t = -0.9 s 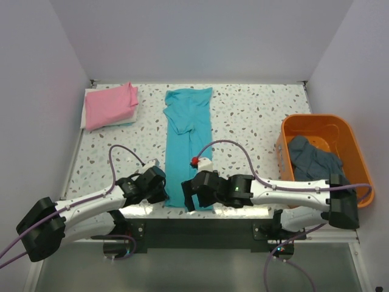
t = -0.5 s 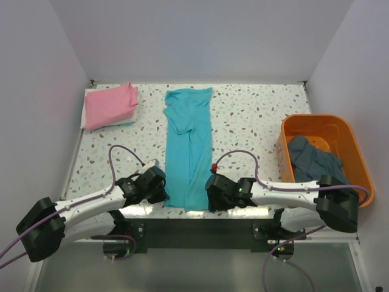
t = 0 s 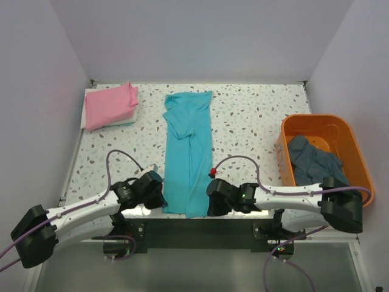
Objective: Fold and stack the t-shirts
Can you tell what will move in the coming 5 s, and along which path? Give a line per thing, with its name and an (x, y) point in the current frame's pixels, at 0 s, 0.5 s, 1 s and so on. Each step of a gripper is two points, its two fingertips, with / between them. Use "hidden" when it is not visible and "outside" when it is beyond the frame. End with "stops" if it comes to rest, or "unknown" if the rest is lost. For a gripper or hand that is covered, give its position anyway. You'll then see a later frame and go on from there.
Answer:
teal t-shirt: (188, 153) (188, 145) (189, 135) (189, 133) (189, 132) (189, 132) (189, 132) (189, 146) (193, 144) (193, 139) (192, 138)
robot's left gripper: (166, 204)/(166, 204) (170, 187)/(171, 187) (174, 147)/(174, 147) (165, 140)/(171, 138) (159, 143)/(177, 137) (158, 171)/(171, 167) (169, 167)/(169, 167) (171, 185)/(171, 185) (175, 155)/(175, 155) (172, 126)/(172, 126) (163, 121)/(180, 116)
robot's right gripper: (209, 213)/(209, 213) (206, 188)/(206, 188) (205, 148)/(206, 148) (204, 138)/(207, 138) (198, 144)/(217, 145) (205, 170)/(217, 172) (207, 169)/(209, 170) (212, 186)/(213, 186) (219, 157)/(219, 157) (213, 124)/(213, 125) (203, 113)/(217, 120)

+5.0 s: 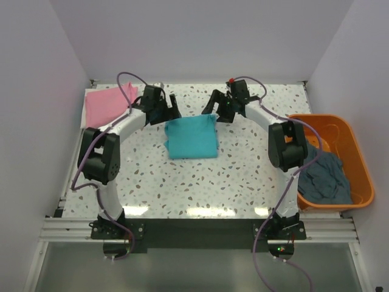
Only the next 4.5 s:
teal t-shirt: (192, 137) (192, 137) (194, 134) (183, 126) (158, 102) (133, 77) (117, 93) (108, 99) stops
robot's left gripper: (163, 121)/(180, 116) (160, 137)/(178, 135) (174, 132)/(181, 132) (167, 120)/(168, 120) (144, 89)/(145, 89) (125, 63)/(126, 63) (104, 77)/(104, 77) (87, 94)/(107, 95) (103, 78)/(125, 76) (164, 136)/(185, 138)
robot's right gripper: (203, 113)/(217, 120) (213, 134)/(229, 139) (231, 151)/(248, 154) (235, 156)/(253, 159) (235, 159)/(255, 161) (235, 160)/(254, 162) (235, 161)/(255, 163) (236, 161)/(255, 164) (236, 157)/(255, 159) (235, 154)/(254, 156)

